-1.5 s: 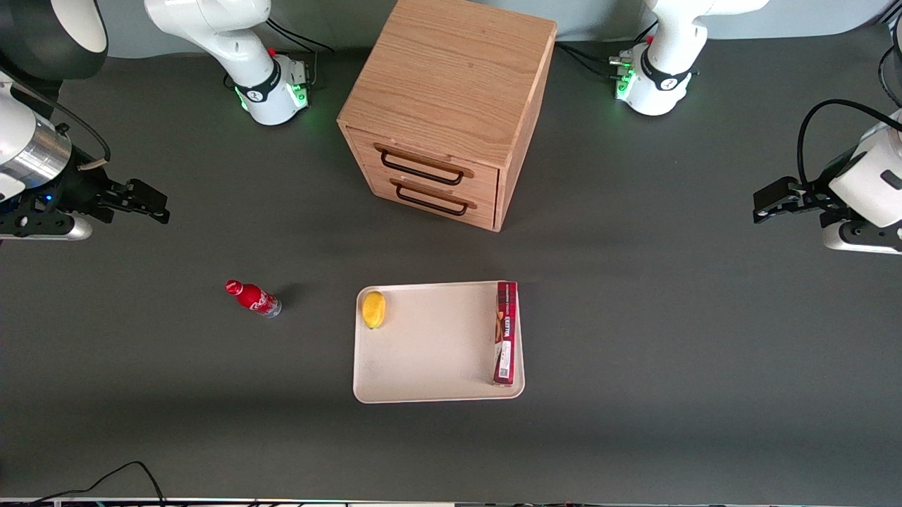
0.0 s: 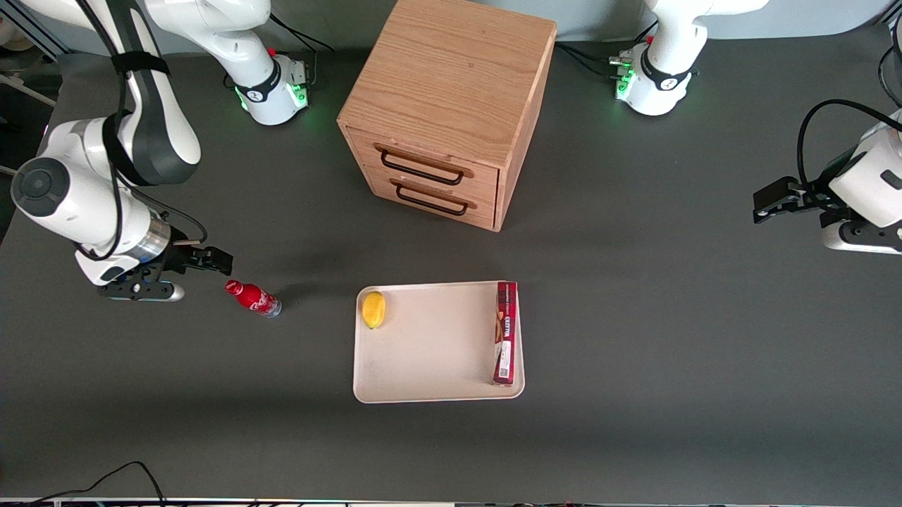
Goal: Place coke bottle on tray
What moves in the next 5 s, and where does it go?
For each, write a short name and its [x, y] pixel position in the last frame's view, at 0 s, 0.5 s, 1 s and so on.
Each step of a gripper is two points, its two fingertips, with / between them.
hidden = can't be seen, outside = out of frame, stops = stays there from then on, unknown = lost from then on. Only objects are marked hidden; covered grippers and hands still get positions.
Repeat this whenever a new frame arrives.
red coke bottle: [254, 299] [254, 299] [254, 299] [254, 299] [257, 299] [231, 282] [185, 246] [226, 266] [297, 319] [360, 372] [370, 375]
gripper: [187, 271]/[229, 272] [207, 279]/[246, 279] [216, 283]/[247, 284] [227, 291]/[253, 291] [234, 292]/[247, 292] [207, 277]/[221, 278] [140, 231]/[158, 231] [180, 260]/[198, 262] [307, 326]/[322, 331] [345, 365]/[359, 370] [352, 366]/[365, 370]

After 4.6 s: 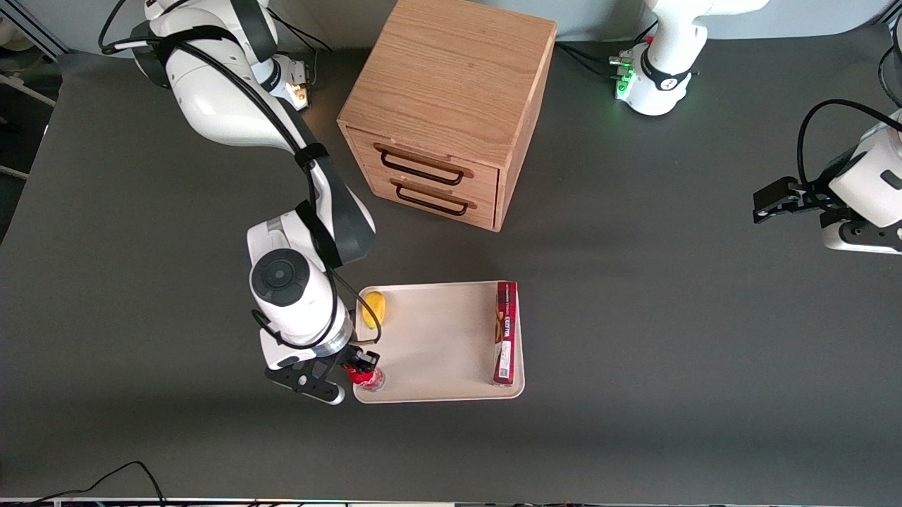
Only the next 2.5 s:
gripper: [348, 365]/[362, 370] [353, 365]/[367, 370] [351, 361]/[380, 371] [318, 347]/[361, 362] [228, 296]/[277, 305] [145, 219]/[194, 223]

